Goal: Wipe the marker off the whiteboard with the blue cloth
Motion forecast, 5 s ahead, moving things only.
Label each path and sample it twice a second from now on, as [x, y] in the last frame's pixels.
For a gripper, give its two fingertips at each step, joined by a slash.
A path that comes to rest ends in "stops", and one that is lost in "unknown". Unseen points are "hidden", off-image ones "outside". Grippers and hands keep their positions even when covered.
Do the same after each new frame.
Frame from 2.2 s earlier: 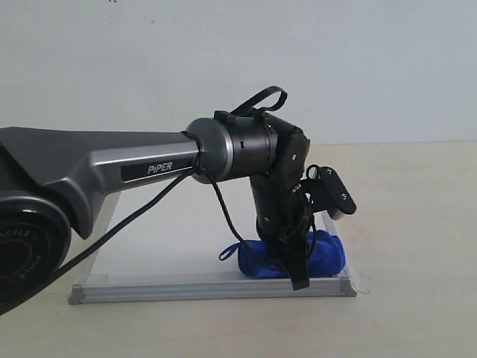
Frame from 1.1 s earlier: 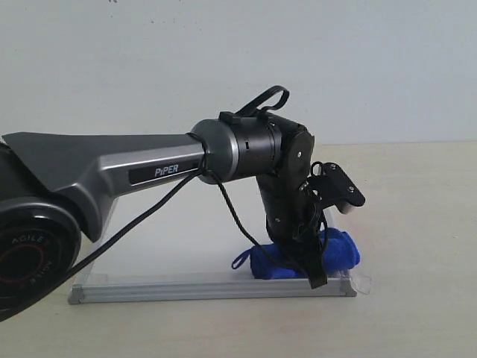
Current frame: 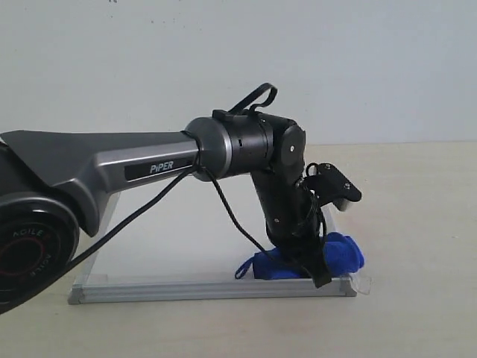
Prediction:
rolled blue cloth: [309, 257] [277, 244] [244, 230] [243, 228] [255, 230] [297, 223] [337, 209] [347, 212] [357, 216] [362, 220] [362, 226]
robot's left gripper: [300, 262]/[309, 277] [296, 262]/[305, 276] [242, 227]/[251, 241] [288, 264]/[296, 279] [236, 206]/[249, 217] [303, 229]/[321, 234] [343, 190]/[362, 185] [359, 198]/[375, 189] [365, 208]/[381, 198] [360, 227]/[376, 217] [357, 233]/[373, 224]

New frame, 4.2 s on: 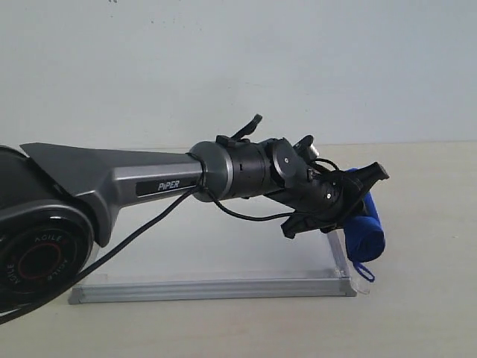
rolled blue cloth: [361, 217] [362, 222] [362, 228] [363, 233] [366, 235] stops
robot's left gripper: [360, 224]/[376, 214] [358, 235]/[374, 226] [357, 233]/[373, 224] [351, 236]/[380, 219] [351, 237]/[381, 221] [357, 194]/[364, 194] [370, 206]/[373, 207] [376, 239]/[379, 240] [357, 243]/[359, 244] [370, 215]/[373, 215] [371, 221]/[374, 222]

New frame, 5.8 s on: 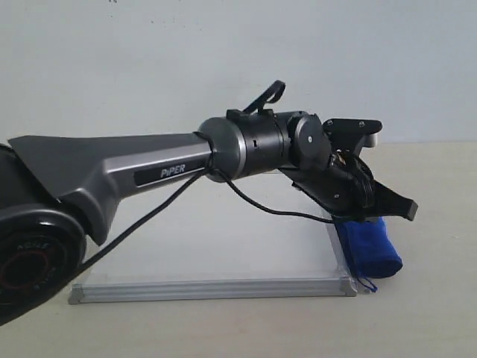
robot's left gripper: [380, 220]/[383, 221] [325, 217]/[327, 218] [240, 306]/[243, 307] outside [173, 309]/[176, 311] outside outside outside outside outside outside

